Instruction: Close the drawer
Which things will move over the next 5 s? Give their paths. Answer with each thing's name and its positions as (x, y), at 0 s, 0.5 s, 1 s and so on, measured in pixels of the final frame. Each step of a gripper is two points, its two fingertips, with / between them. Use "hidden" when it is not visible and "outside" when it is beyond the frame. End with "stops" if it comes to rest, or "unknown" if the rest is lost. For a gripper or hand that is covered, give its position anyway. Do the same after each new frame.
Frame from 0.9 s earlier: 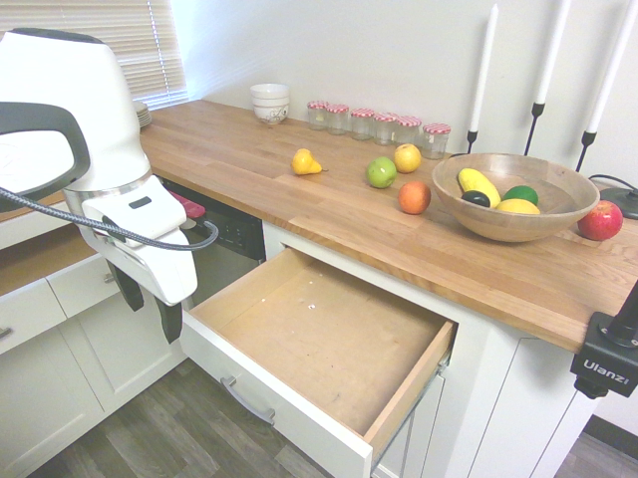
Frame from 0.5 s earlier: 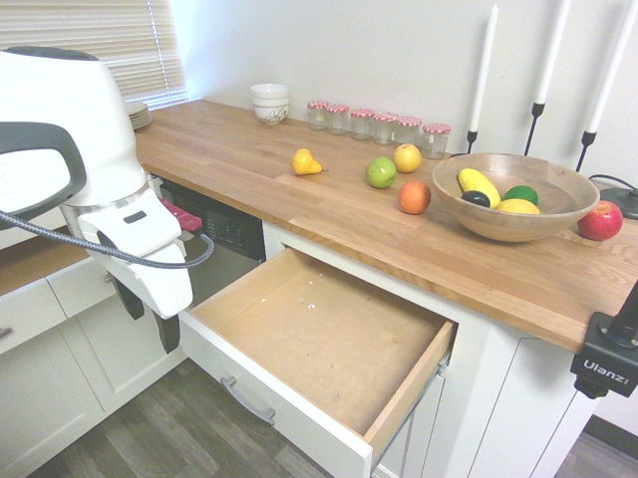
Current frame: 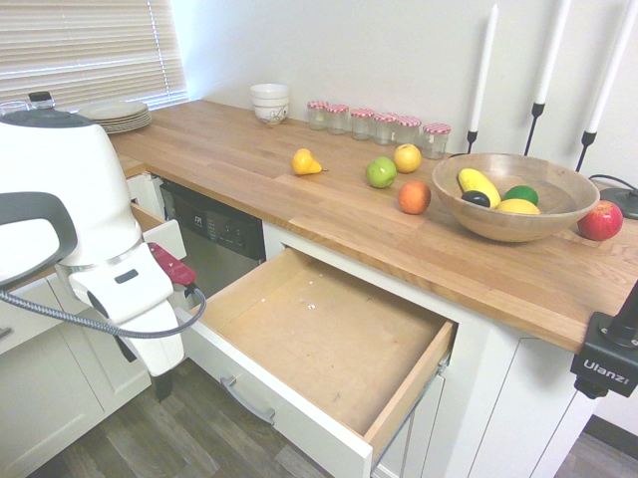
white wooden drawer with metal handle: (313, 349) (313, 349) (313, 349) (313, 349) (313, 349) (313, 349) (313, 349) (313, 349) (315, 347) (327, 336) (340, 324)
gripper: (167, 389)/(139, 357) (187, 451)/(161, 413) outside/(171, 450) outside/(187, 449) (221, 476)/(192, 445) (219, 471)/(199, 448) (214, 459)/(205, 450) (224, 442)/(224, 442) (242, 418)/(242, 418) (256, 401)/(256, 401) (275, 376)/(275, 376)

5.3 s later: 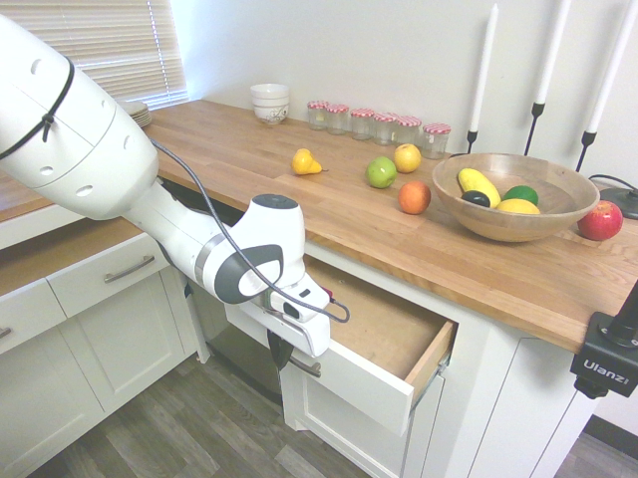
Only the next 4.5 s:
white wooden drawer with metal handle: (348, 318) (356, 311) (363, 304) (371, 297) (375, 293) stops
gripper: (283, 364)/(283, 364) (303, 339)/(303, 339) (311, 333)/(311, 333) (320, 327)/(320, 327) (329, 325)/(329, 325) (330, 324)/(330, 324) (329, 323)/(329, 323) (308, 315)/(307, 314) (269, 319)/(256, 310) (215, 375)/(190, 352)

